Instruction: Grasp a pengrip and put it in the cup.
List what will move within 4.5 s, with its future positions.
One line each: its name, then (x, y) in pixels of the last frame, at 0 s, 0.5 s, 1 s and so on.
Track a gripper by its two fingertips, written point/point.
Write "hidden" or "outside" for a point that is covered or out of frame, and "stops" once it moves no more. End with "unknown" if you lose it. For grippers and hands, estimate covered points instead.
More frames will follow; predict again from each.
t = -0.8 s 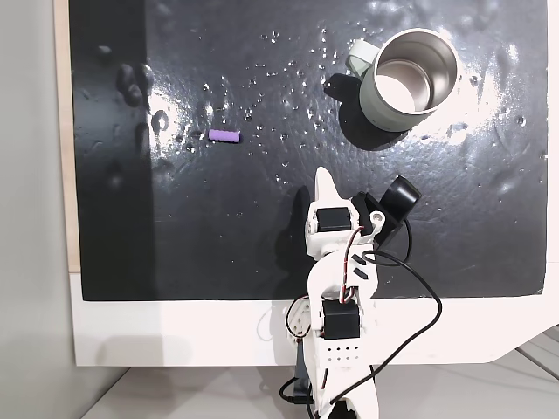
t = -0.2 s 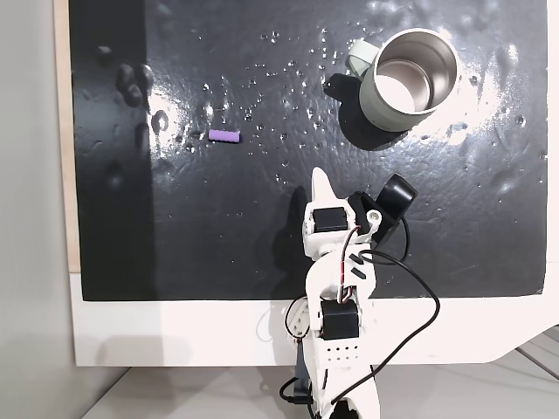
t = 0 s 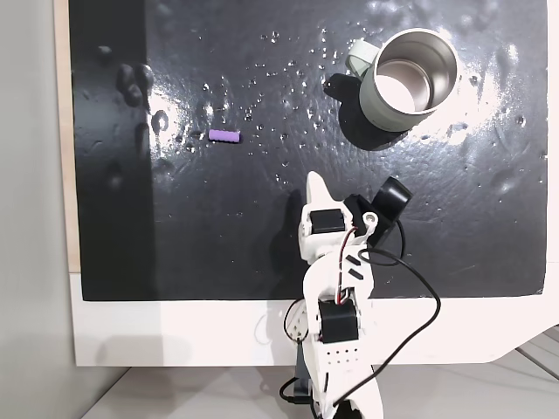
purple pengrip: (224, 136) (224, 136) hidden hidden hidden hidden hidden hidden hidden (397, 72)
gripper: (321, 173)/(321, 173) (276, 182)/(276, 179) (232, 161)/(234, 123) (225, 146)/(227, 112) (218, 156)/(218, 127) (226, 152)/(226, 136) (224, 136)/(224, 135) (237, 106)/(237, 105) (354, 104)/(355, 103) (421, 64)/(422, 63)

